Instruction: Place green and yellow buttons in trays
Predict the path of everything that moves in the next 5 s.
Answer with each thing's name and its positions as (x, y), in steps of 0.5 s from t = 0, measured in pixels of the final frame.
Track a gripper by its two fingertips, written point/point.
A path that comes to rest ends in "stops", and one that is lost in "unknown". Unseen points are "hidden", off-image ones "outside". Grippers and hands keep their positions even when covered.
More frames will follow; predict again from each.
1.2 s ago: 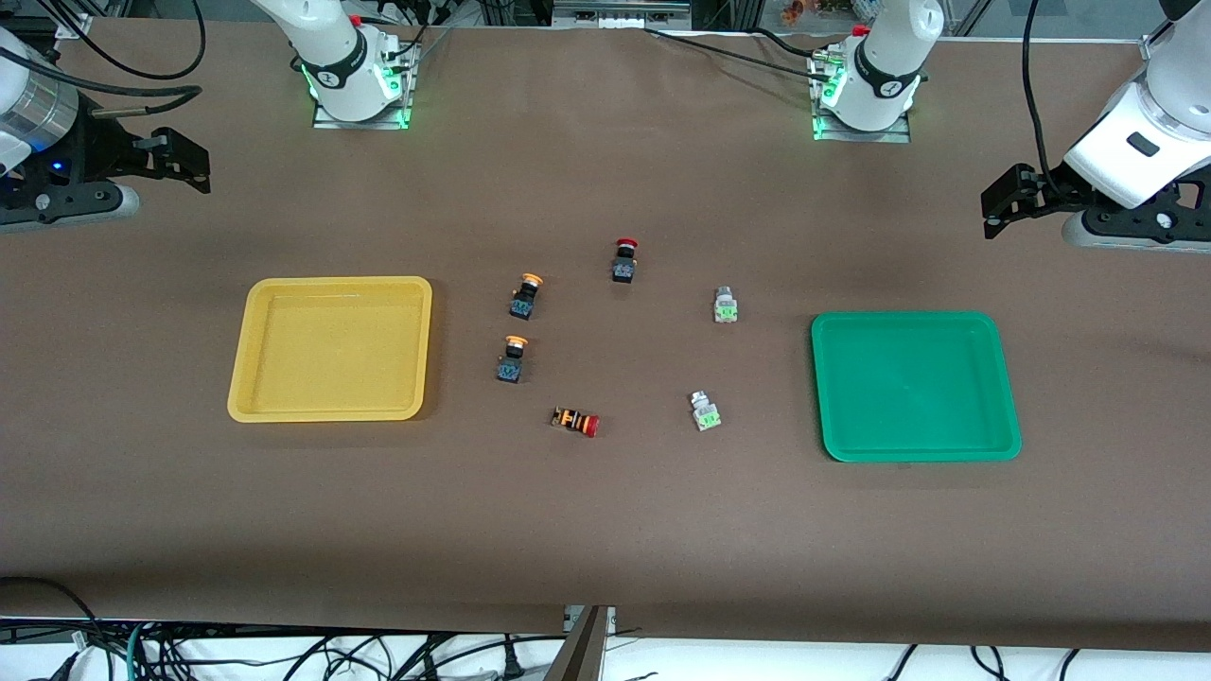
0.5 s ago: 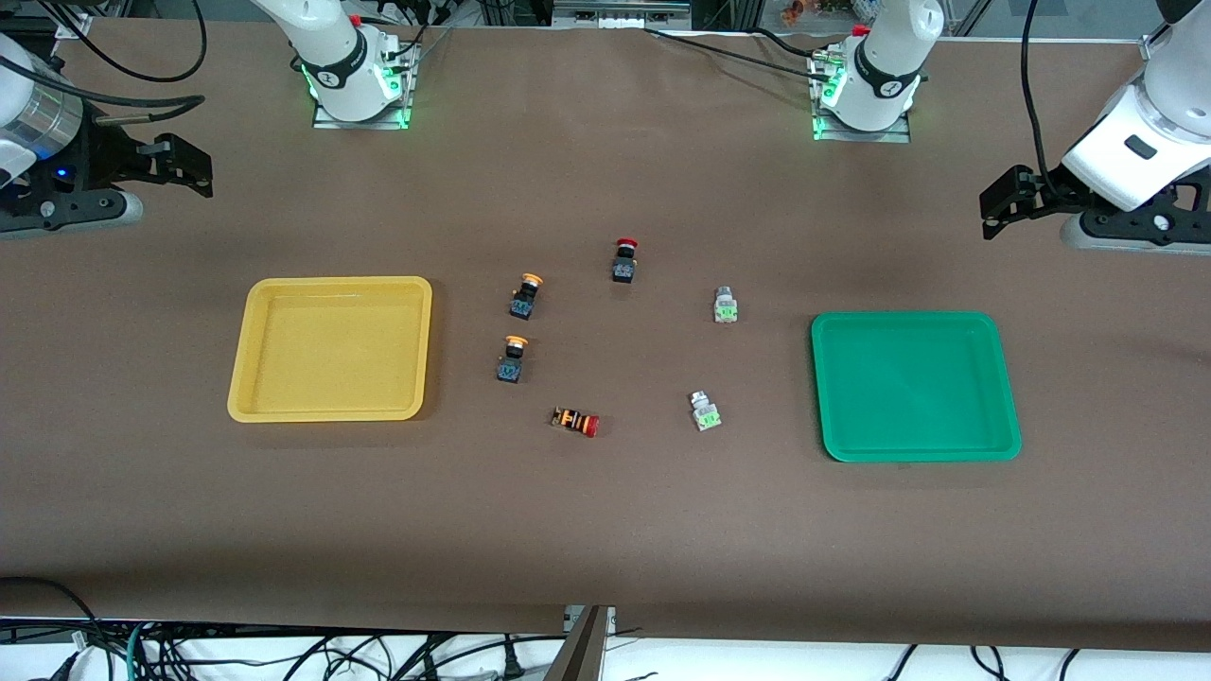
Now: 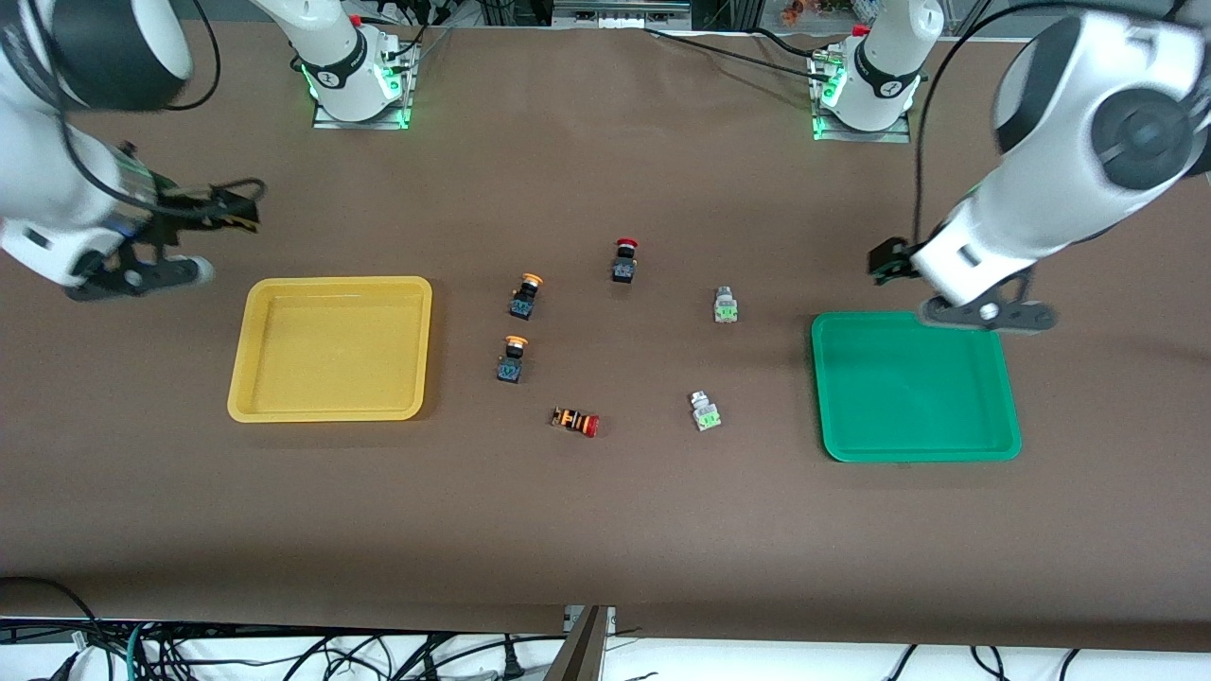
yellow-capped button: (526, 295) (526, 295) (526, 295) (526, 295) (526, 295) hidden hidden hidden hidden (295, 344) (295, 344)
green and white button: (725, 305) hidden hidden hidden hidden hidden hidden hidden hidden (867, 390) (867, 390)
robot's left gripper: (878, 279)/(947, 284) (756, 325)/(810, 335) (708, 302)/(757, 311) (712, 308)/(750, 317) (728, 319)/(748, 323) (831, 354)/(856, 360) (868, 391)/(890, 399) (856, 398)/(906, 411) (769, 410)/(823, 407) (704, 429)/(753, 418) (685, 416)/(727, 407)
robot's right gripper: (184, 241)/(253, 229) (353, 302)/(409, 304) (466, 306)/(516, 315) (497, 303)/(544, 313) (513, 306)/(538, 312) (483, 316)/(504, 320) (350, 341)/(373, 343) (286, 348)/(307, 349) (315, 361)/(365, 354) (433, 354)/(485, 353) (471, 358)/(520, 365)

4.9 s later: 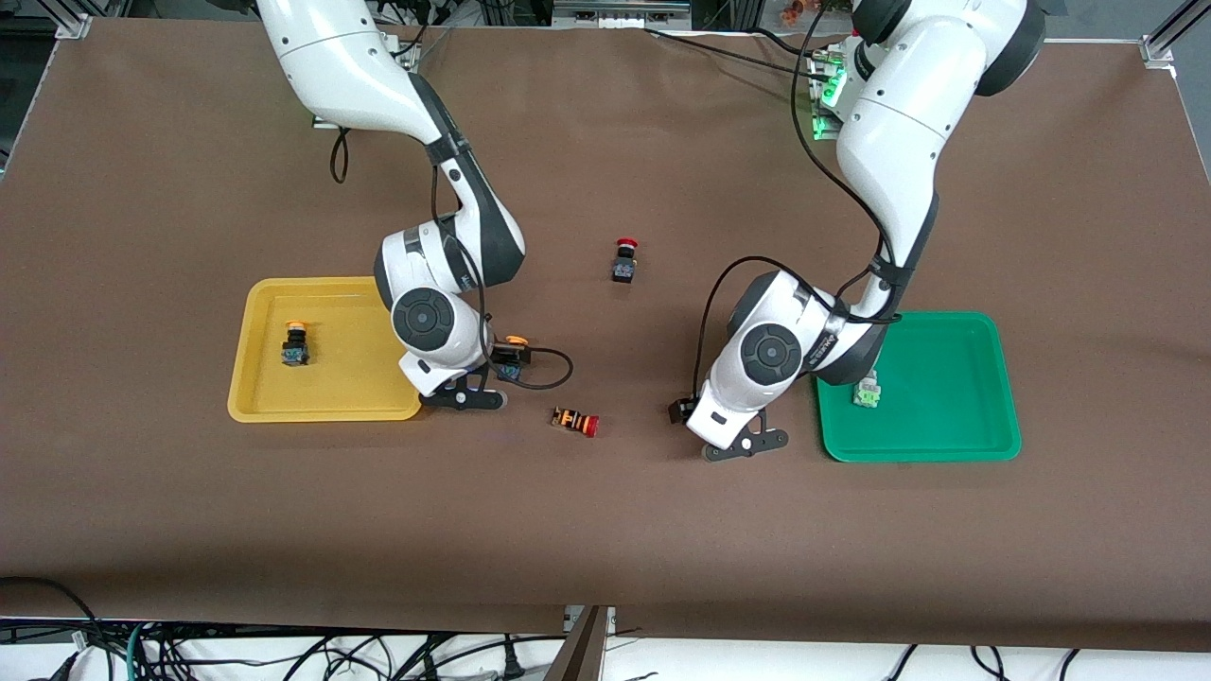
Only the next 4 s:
yellow-capped button: (511, 359) (511, 359) (511, 359) hidden hidden (371, 350) stops
robot's left gripper: (684, 418)/(732, 408) (696, 416)/(717, 412) (783, 407)/(806, 404) (915, 389)/(940, 394) (912, 389)/(950, 400) (959, 380)/(1026, 393) (1005, 334)/(1086, 348) (1030, 235)/(1116, 246) (1023, 237)/(1108, 248)
robot's right gripper: (467, 356)/(517, 360) (490, 357)/(537, 368) (497, 361)/(518, 365) (392, 360)/(415, 359) (359, 352)/(382, 350) (338, 351)/(389, 347) (292, 346)/(347, 336) (198, 273)/(266, 262) (128, 195)/(207, 185)

